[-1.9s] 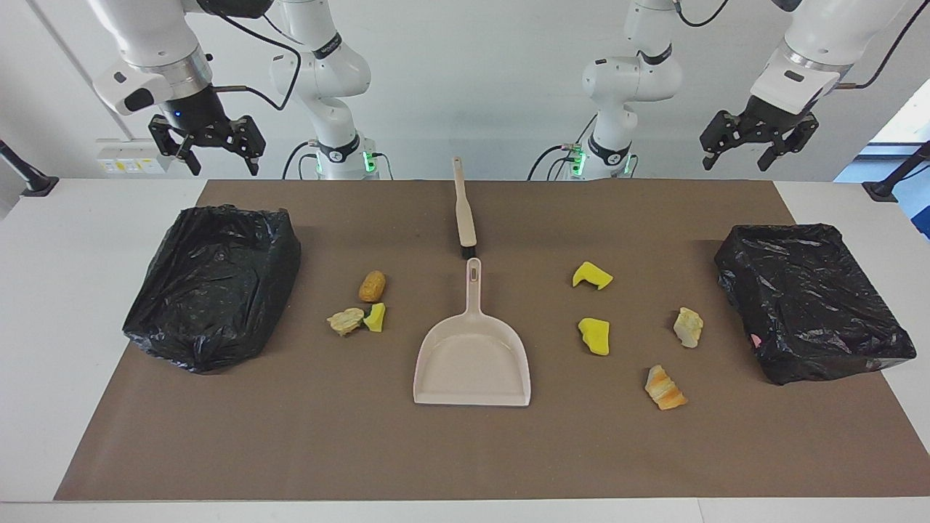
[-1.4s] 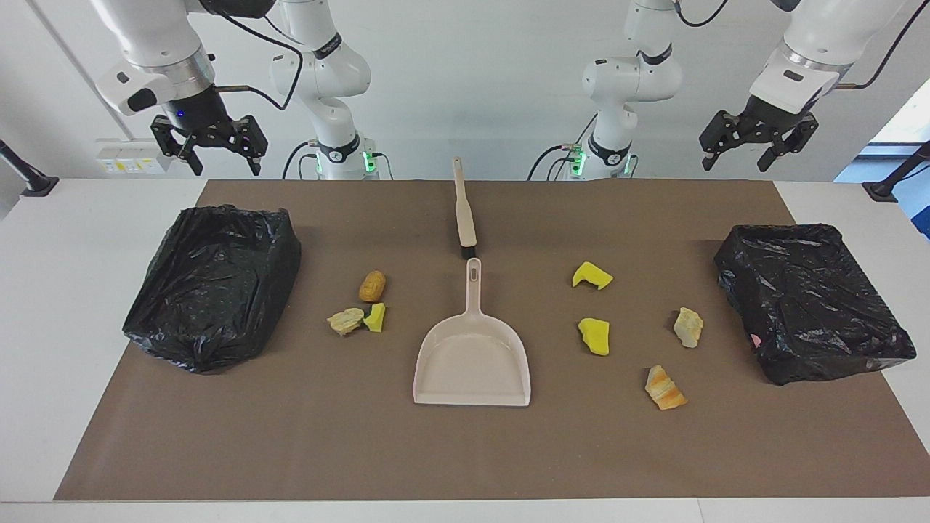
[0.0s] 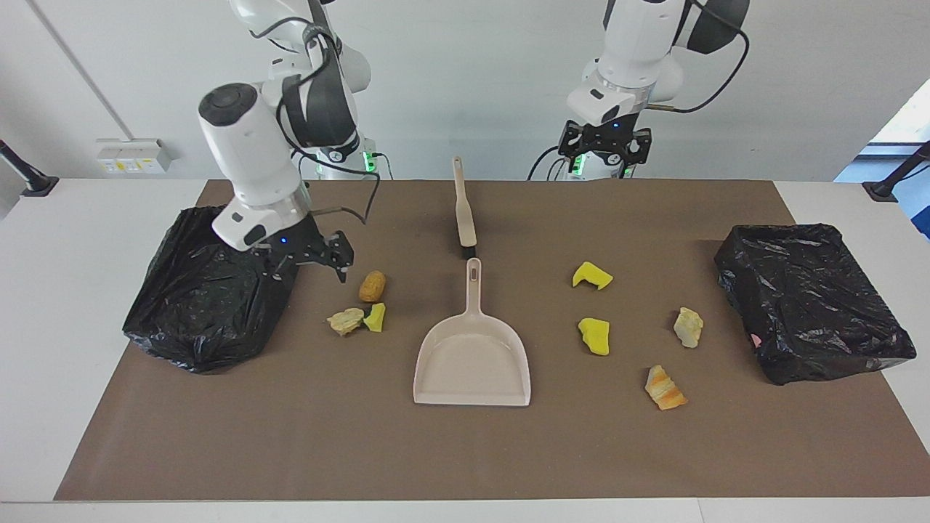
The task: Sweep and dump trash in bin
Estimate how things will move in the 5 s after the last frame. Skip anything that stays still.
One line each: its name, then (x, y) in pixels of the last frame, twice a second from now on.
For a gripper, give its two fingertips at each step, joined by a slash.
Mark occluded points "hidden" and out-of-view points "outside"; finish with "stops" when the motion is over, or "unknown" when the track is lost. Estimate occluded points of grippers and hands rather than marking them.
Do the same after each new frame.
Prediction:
beige dustpan: (472, 354) (472, 354) (472, 354) (472, 354) (472, 354) (472, 354) (472, 354) (462, 356) (451, 349) (461, 326) (473, 306)
beige hand brush: (465, 214) (465, 214) (465, 214) (465, 214) (465, 214) hidden hidden (496, 228) (524, 245) (571, 267) (621, 284)
notched yellow sponge piece: (591, 275) (591, 275) (591, 275) (591, 275) (591, 275) (591, 275) (591, 275) (591, 275) (595, 275) (611, 277) (625, 280)
chunky yellow sponge piece: (594, 336) (594, 336) (594, 336) (594, 336) (594, 336) (594, 336) (594, 336) (594, 336) (596, 337) (606, 345) (614, 352)
robot's left gripper: (574, 170)/(621, 175) (506, 172)/(547, 176) (471, 176)/(507, 179) (443, 179)/(477, 182) (447, 187)/(472, 188) (449, 188)/(470, 189) (457, 189)/(466, 190) (487, 194)/(497, 195) (524, 210)/(533, 211) (570, 232)/(580, 234) (615, 253)/(625, 255)
robot's right gripper: (291, 283)/(340, 278) (336, 315)/(381, 312) (375, 305)/(420, 303) (400, 294)/(444, 295) (441, 289)/(482, 289) (449, 287)/(490, 288) (454, 290)/(484, 290) (460, 290)/(473, 290) (443, 285)/(456, 284) (411, 278)/(423, 269) (410, 275)/(417, 264)

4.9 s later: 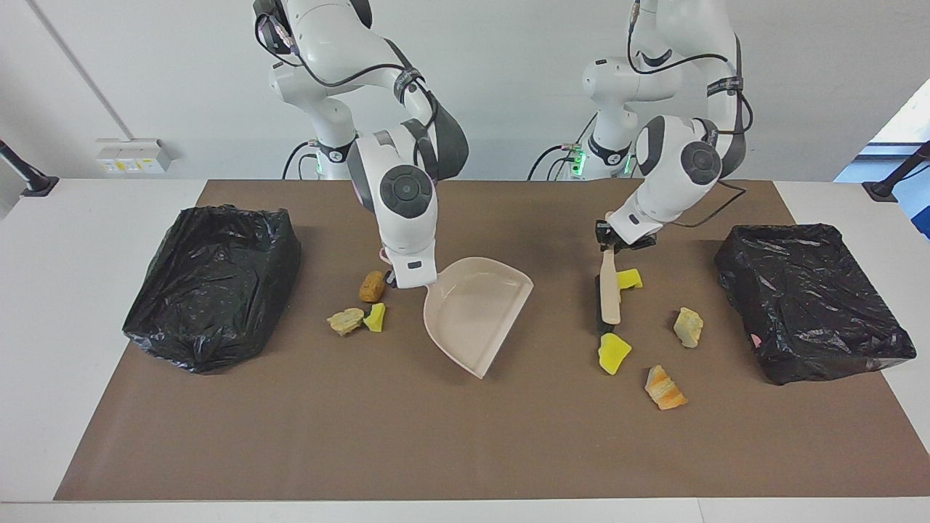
beige dustpan: (469, 308) (489, 300) (503, 292) (505, 286) stops
beige hand brush: (609, 285) (669, 282) (713, 279) (710, 277) (673, 276) (612, 282) (548, 271) (577, 281) (646, 319) (704, 352) (707, 364)
notched yellow sponge piece: (623, 279) (632, 283) (638, 286) (638, 286) (638, 286) (586, 289) (501, 303) stops
pale bread chunk: (687, 327) (687, 327) (687, 327) (687, 327) (672, 332) (661, 335) stops
robot's left gripper: (605, 251)/(615, 253) (645, 245)/(656, 247) (707, 247)/(718, 247) (689, 250)/(699, 248) (658, 250)/(668, 248) (597, 252)/(607, 251) (539, 240)/(549, 242) (560, 245)/(571, 245) (649, 283)/(661, 285) (702, 308)/(714, 309) (706, 325)/(719, 328)
robot's right gripper: (406, 276)/(414, 265) (429, 274)/(436, 262) (438, 276)/(442, 265) (444, 272)/(447, 261) (442, 268)/(446, 257) (442, 265)/(447, 255) (442, 265)/(446, 255) (442, 265)/(446, 255) (442, 265)/(446, 255) (445, 263)/(450, 252) (448, 261)/(453, 251)

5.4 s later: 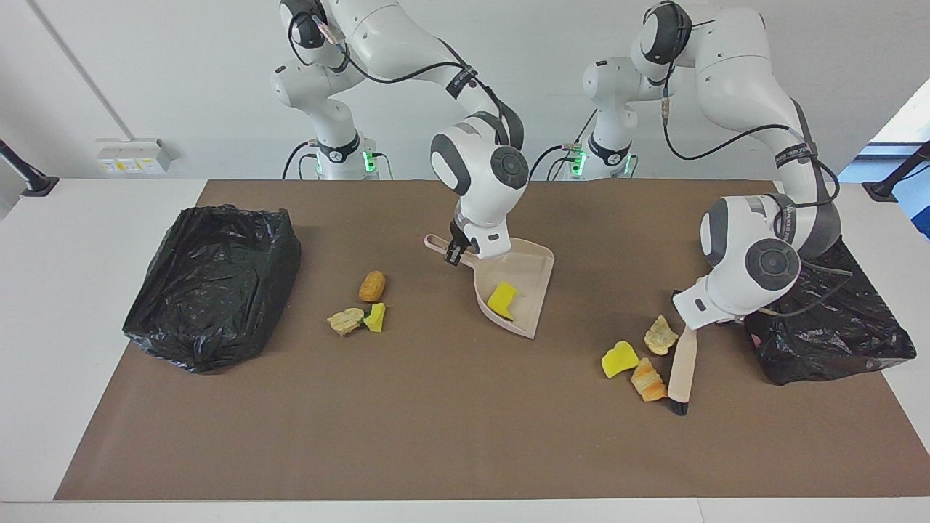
beige dustpan: (510, 282) (510, 282) (510, 282) (510, 282) (510, 282) (505, 285) (478, 293) (416, 300) (303, 291) (185, 279) (158, 259)
beige hand brush: (683, 362) (635, 333) (575, 303) (556, 280) (547, 265) (566, 254) (568, 247) (541, 224) (525, 211) (513, 202) (511, 202)
notched yellow sponge piece: (503, 299) (503, 299) (501, 299) (493, 292) (490, 288) (485, 291) (456, 299) (387, 302) (272, 294) (155, 283) (128, 263)
chunky yellow sponge piece: (619, 359) (579, 336) (528, 303) (513, 284) (509, 276) (505, 278) (481, 287) (419, 291) (307, 282) (191, 269) (163, 251)
pale bread chunk: (660, 336) (621, 317) (567, 287) (546, 276) (535, 272) (536, 274) (517, 285) (463, 295) (353, 284) (237, 269) (208, 251)
orange-striped bread piece: (648, 381) (603, 346) (550, 314) (528, 302) (519, 299) (516, 303) (490, 313) (423, 322) (309, 313) (193, 299) (169, 280)
robot's left gripper: (688, 317)/(699, 321) (645, 293)/(656, 297) (587, 260)/(596, 264) (548, 234)/(557, 238) (548, 228)/(559, 232) (560, 210)/(571, 211) (557, 210)/(568, 210) (532, 192)/(542, 192) (507, 175)/(517, 176) stops
robot's right gripper: (448, 261)/(453, 250) (448, 261)/(453, 250) (448, 261)/(453, 250) (448, 261)/(453, 250) (448, 261)/(453, 250) (445, 262)/(450, 251) (416, 263)/(424, 253) (360, 256)/(371, 246) (238, 255)/(251, 244) (117, 240)/(130, 229) (78, 222)/(91, 211)

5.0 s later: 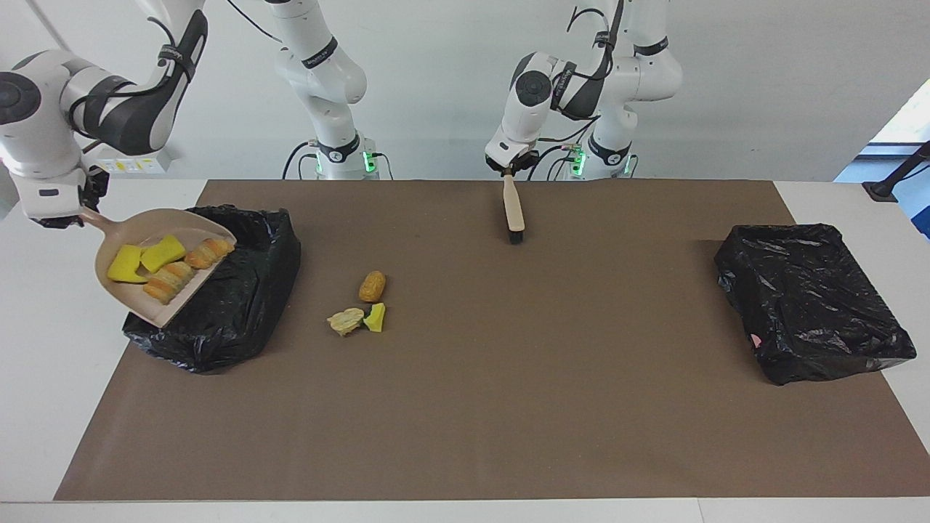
beige dustpan: (158, 260) (155, 245) (149, 245) (144, 244) (138, 226) (155, 206) (210, 217) (295, 247) (358, 270) (412, 306) (463, 344)
notched yellow sponge piece: (128, 264) (129, 253) (133, 258) (159, 266) (185, 269) (185, 265) (175, 270) stops
chunky yellow sponge piece: (163, 253) (161, 239) (164, 243) (186, 252) (205, 260) stops
pale bread chunk: (208, 253) (216, 241) (238, 257) (233, 257) (232, 256) (232, 256) hidden (232, 256) stops
orange-striped bread piece: (169, 282) (173, 265) (178, 269) (197, 280) (217, 288) stops
robot's left gripper: (501, 175)/(510, 175) (496, 172)/(505, 171) (494, 171)/(508, 172) (488, 175)/(521, 177) (542, 191)/(581, 193) (607, 207)/(652, 208) (666, 191)/(714, 191) (692, 173)/(744, 173) (694, 167)/(747, 169) stops
robot's right gripper: (78, 223)/(91, 212) (63, 213)/(73, 201) (57, 218)/(66, 205) (52, 220)/(60, 207) (40, 197)/(48, 184) (40, 160)/(49, 147) (117, 180)/(128, 168) (224, 196)/(238, 188) (304, 212)/(318, 207) (387, 244)/(401, 240) (456, 276)/(471, 276)

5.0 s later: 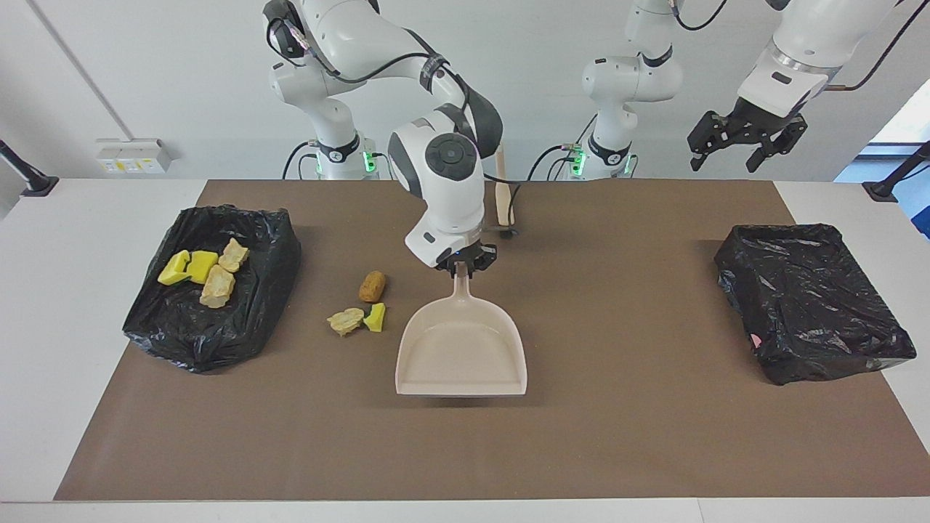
beige dustpan: (461, 343) (498, 356) (510, 353) stops
robot's left gripper: (698, 166)/(749, 167) (698, 166)/(750, 167) (698, 166)/(750, 167) (698, 166)/(750, 167) (697, 166)/(749, 167) (670, 182)/(723, 186) (580, 240)/(629, 249) (525, 281)/(569, 291) (515, 296)/(557, 306) (504, 294)/(544, 305) (501, 296)/(532, 305)
robot's right gripper: (452, 274)/(467, 274) (498, 290)/(512, 291) (514, 289)/(527, 291) (506, 283)/(537, 283) (492, 248)/(534, 248) (481, 188)/(519, 186) (468, 170)/(503, 169) (482, 160)/(515, 159) (480, 162)/(512, 161) (480, 163)/(509, 162) (490, 164)/(499, 164)

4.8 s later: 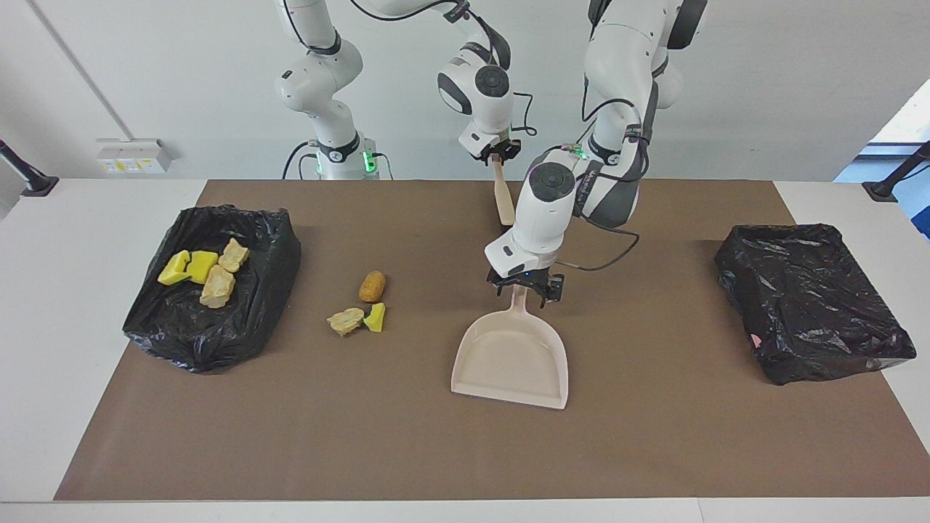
beige dustpan: (511, 354) (501, 353) (504, 347) (510, 332) (509, 323) (507, 311) (498, 296) (494, 285) stops
beige hand brush: (503, 195) (493, 198) (476, 204) (425, 216) (371, 259) (327, 301) (333, 299) (355, 287) (401, 271) (444, 256) (431, 252)
small brown potato: (372, 286) (372, 286) (372, 286) (372, 286) (372, 286) (372, 286) (372, 286) (378, 282) (395, 271) (403, 266) (403, 266)
pale crumpled food scrap: (344, 321) (344, 321) (344, 321) (344, 321) (344, 321) (346, 321) (349, 317) (367, 306) (413, 289) (430, 283) (430, 283)
small yellow-green sponge piece: (375, 317) (375, 317) (375, 317) (375, 317) (375, 317) (375, 317) (375, 317) (385, 315) (426, 305) (463, 295) (475, 290)
robot's left gripper: (501, 294)/(540, 305) (509, 300)/(524, 304) (518, 297)/(532, 303) (544, 285)/(556, 293) (547, 283)/(556, 292) (551, 279)/(558, 290) (541, 264)/(546, 275) (538, 257)/(542, 267) stops
robot's right gripper: (487, 164)/(503, 163) (491, 166)/(500, 166) (481, 170)/(491, 171) (427, 173)/(437, 175) (357, 212)/(369, 212) (312, 254)/(324, 254) (318, 256)/(330, 255) (347, 243)/(358, 242) (395, 228)/(405, 226) (439, 211)/(450, 208) (445, 204)/(456, 202)

